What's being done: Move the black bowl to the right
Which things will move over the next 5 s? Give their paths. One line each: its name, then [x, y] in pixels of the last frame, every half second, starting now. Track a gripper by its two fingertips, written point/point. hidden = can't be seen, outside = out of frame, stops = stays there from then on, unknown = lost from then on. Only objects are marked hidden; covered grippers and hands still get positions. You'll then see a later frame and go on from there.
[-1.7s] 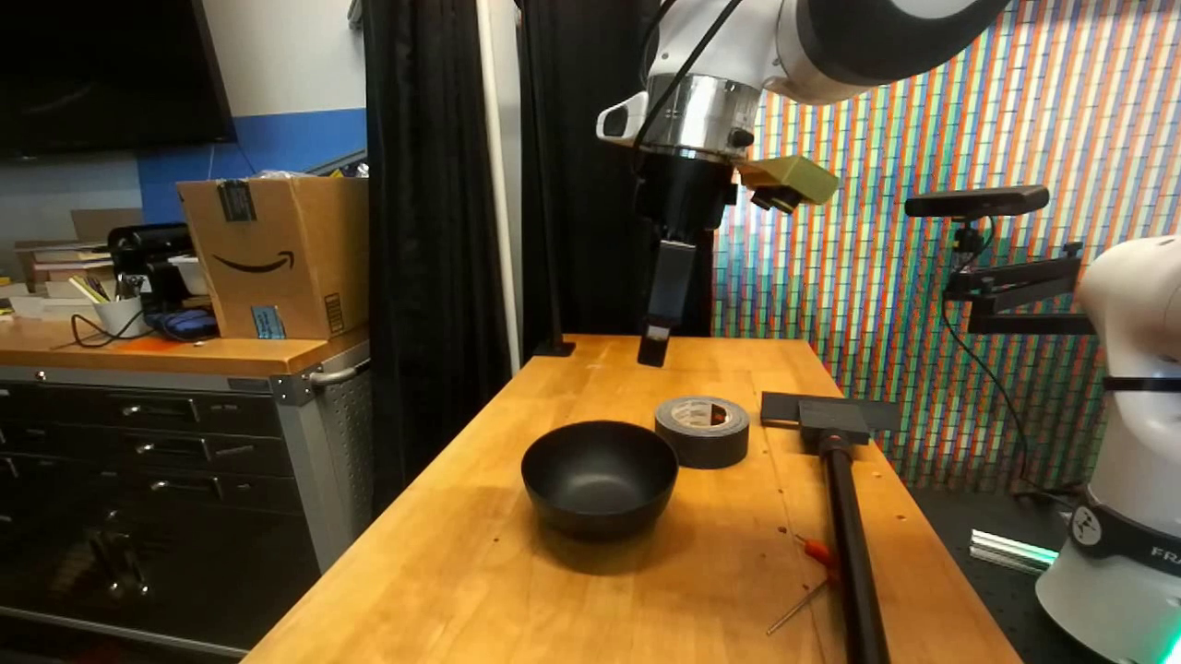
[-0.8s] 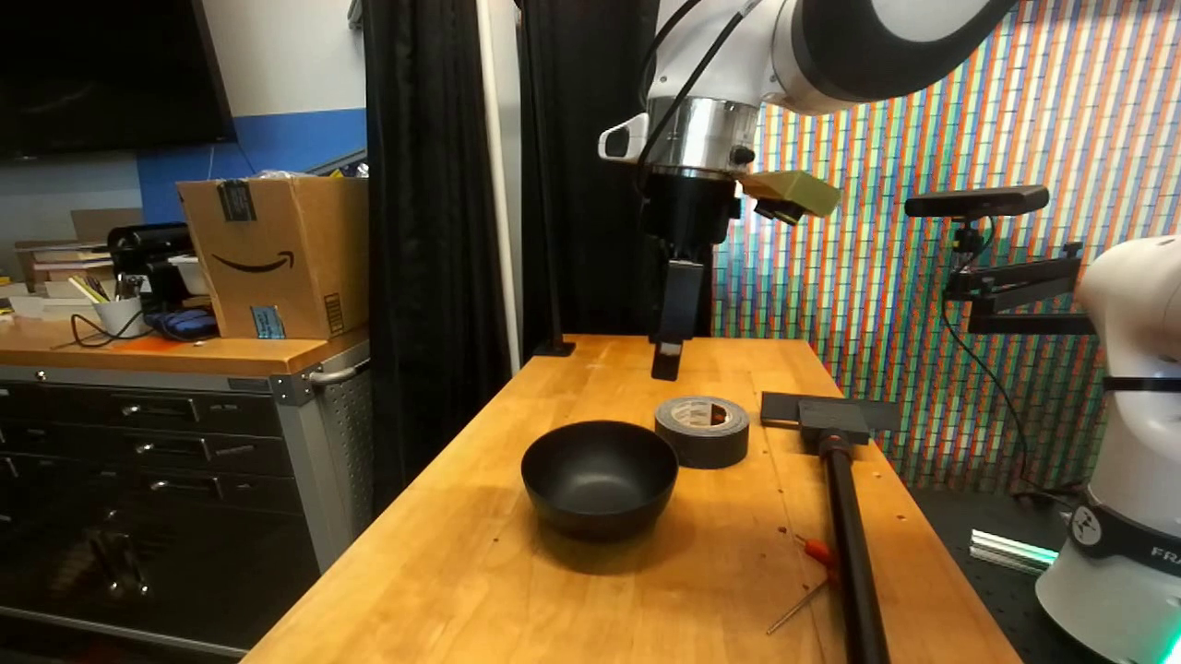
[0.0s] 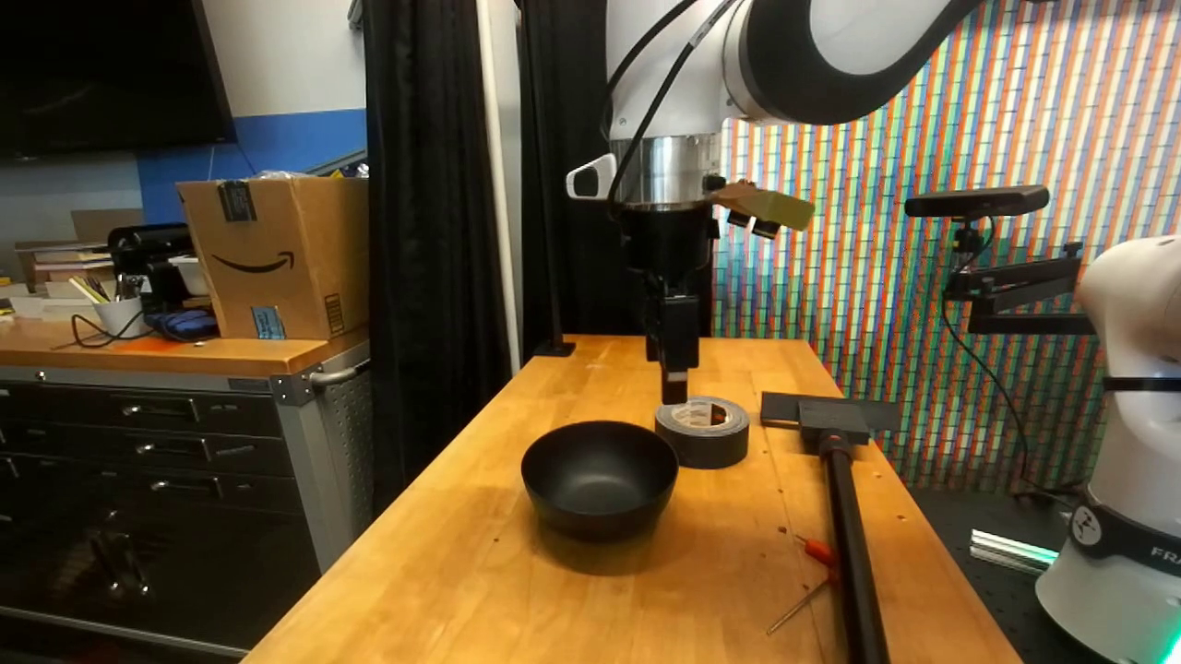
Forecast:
black bowl: [600, 480] [600, 480] [600, 480] [600, 480] [600, 480] [600, 480] [600, 480] [603, 477] [627, 469] [624, 462] [620, 456]
gripper: [656, 359]/[673, 399] [653, 385]/[677, 428] [642, 439]/[678, 491] [632, 479]/[682, 532] [637, 499]/[706, 540] [640, 479]/[705, 508] [652, 474]/[711, 500] [666, 484]/[719, 509] [683, 502]/[703, 511] [675, 487]/[681, 490] [663, 463]/[668, 466]

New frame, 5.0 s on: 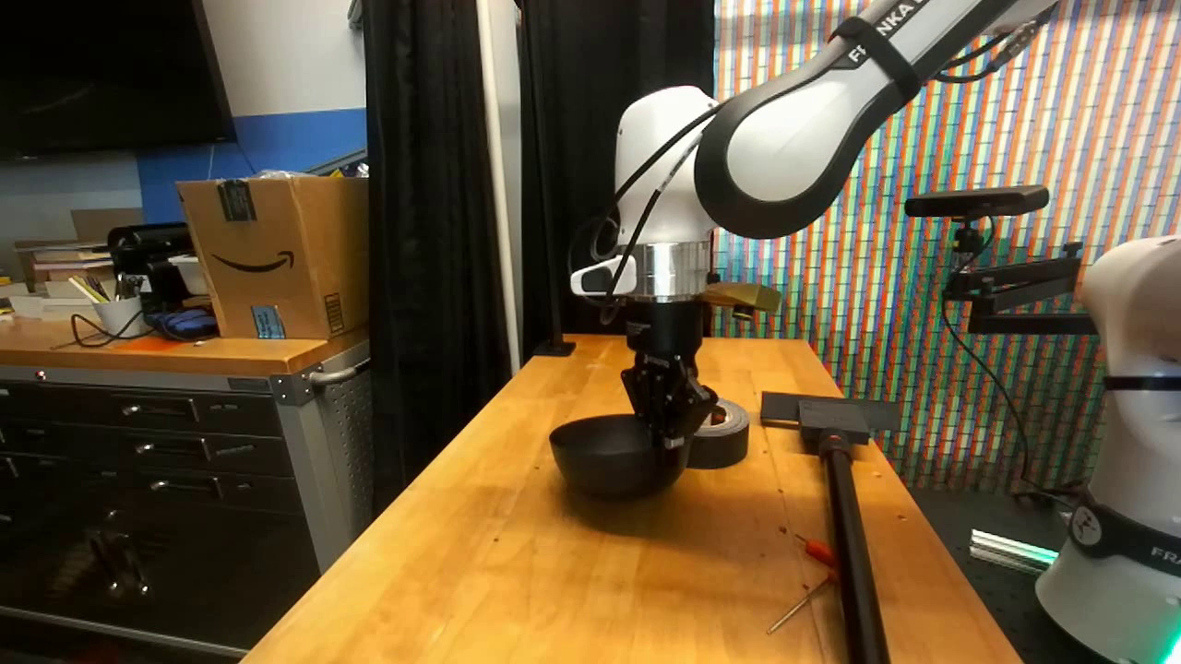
black bowl: [620, 456] [608, 409] [598, 367] [631, 358] [665, 349] [696, 340] [691, 350] [687, 360] [687, 369] [682, 378] [681, 378]
gripper: [663, 463]/[668, 466] [628, 397]/[632, 400] [617, 364]/[619, 366] [641, 344]/[641, 346] [671, 337]/[671, 339] [696, 335]/[696, 336] [690, 339]/[690, 341] [687, 356]/[687, 357] [687, 361]/[687, 363] stops

